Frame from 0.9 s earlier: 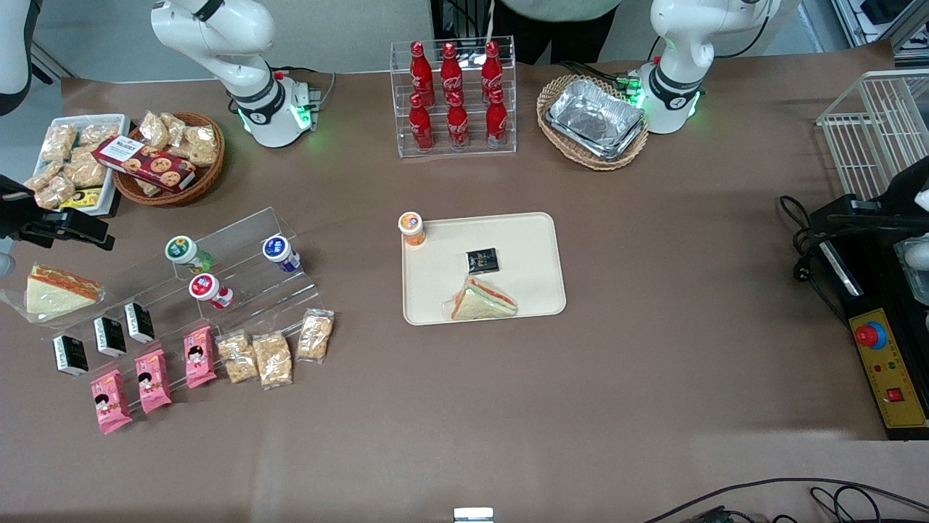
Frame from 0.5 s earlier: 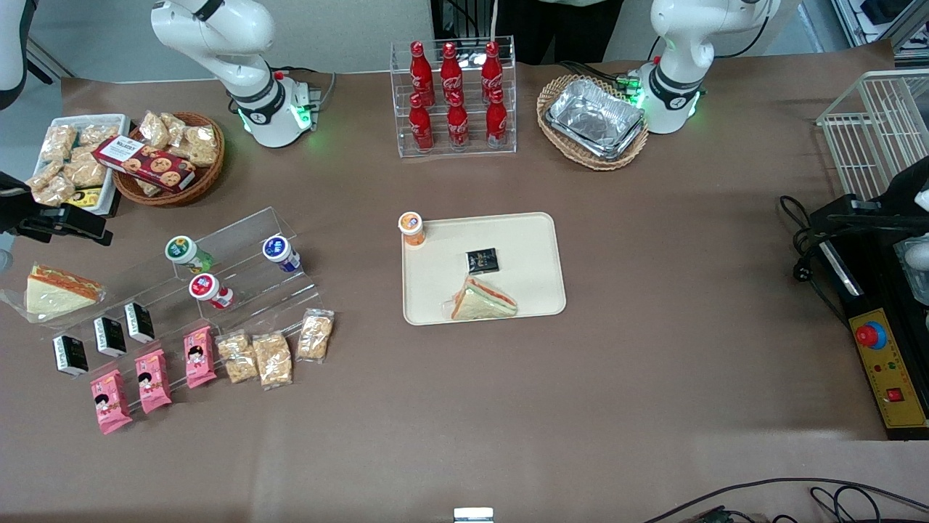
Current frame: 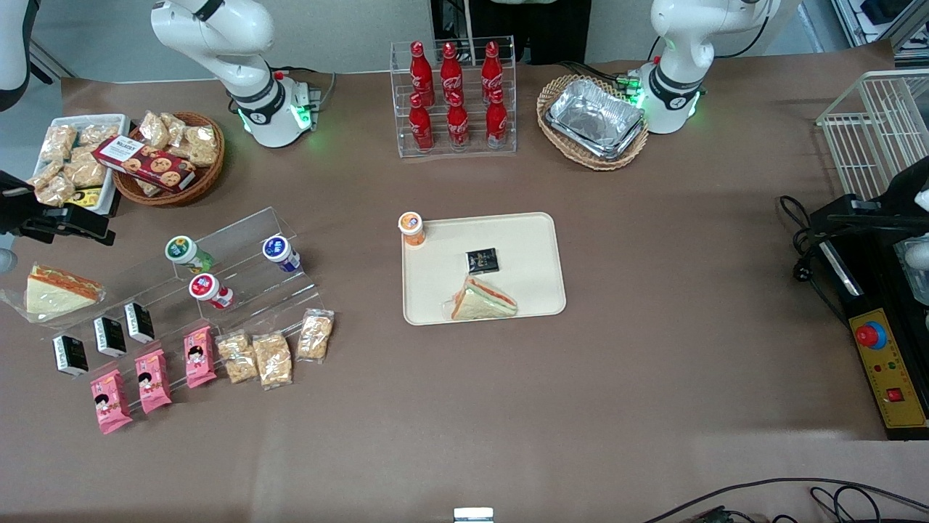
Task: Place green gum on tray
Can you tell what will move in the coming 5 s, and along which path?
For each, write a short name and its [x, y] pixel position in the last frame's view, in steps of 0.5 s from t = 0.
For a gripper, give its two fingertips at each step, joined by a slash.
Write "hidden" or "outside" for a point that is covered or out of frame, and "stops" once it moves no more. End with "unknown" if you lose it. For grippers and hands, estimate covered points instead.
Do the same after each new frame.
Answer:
green gum bottle: [189, 254] [189, 254] [189, 254] [189, 254] [189, 254] [189, 254] [189, 254] [174, 244] [152, 219] [217, 196] hidden
gripper: [57, 238]/[112, 240] [43, 224]/[102, 213] [63, 212]/[119, 200] [114, 232]/[161, 222] [150, 248]/[193, 240] [163, 254]/[204, 247] [174, 257]/[203, 251] [170, 254]/[197, 249] [113, 213]/[144, 207] [189, 196]/[220, 192] [334, 188]/[364, 191]

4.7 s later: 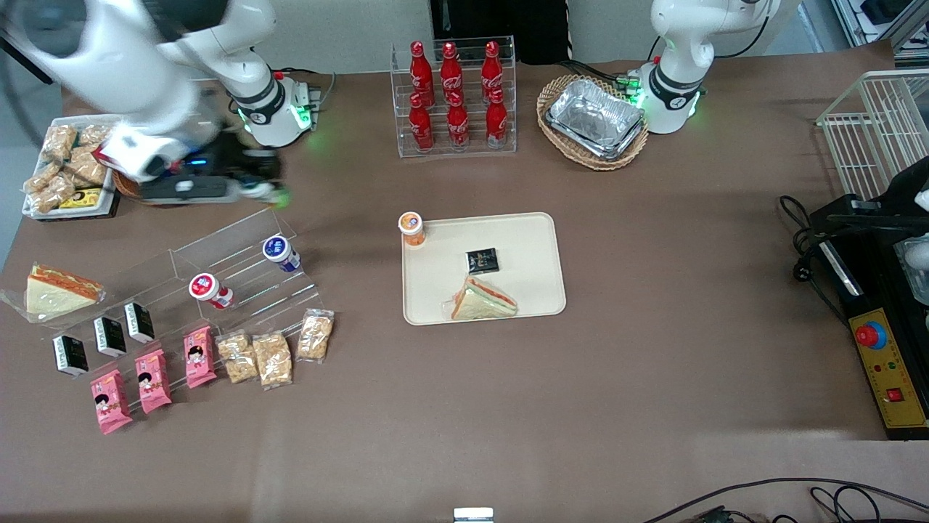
green gum bottle: [263, 190] hidden hidden hidden hidden hidden hidden [441, 243] stops
gripper: [246, 186]/[277, 185] [380, 201]/[408, 205] [435, 240]/[459, 245] [438, 247]/[460, 251] [439, 241]/[461, 244] [430, 240]/[458, 244] [424, 240]/[461, 245] [392, 250]/[432, 255] [281, 271]/[331, 270] [118, 299]/[171, 290] [58, 272]/[114, 264]

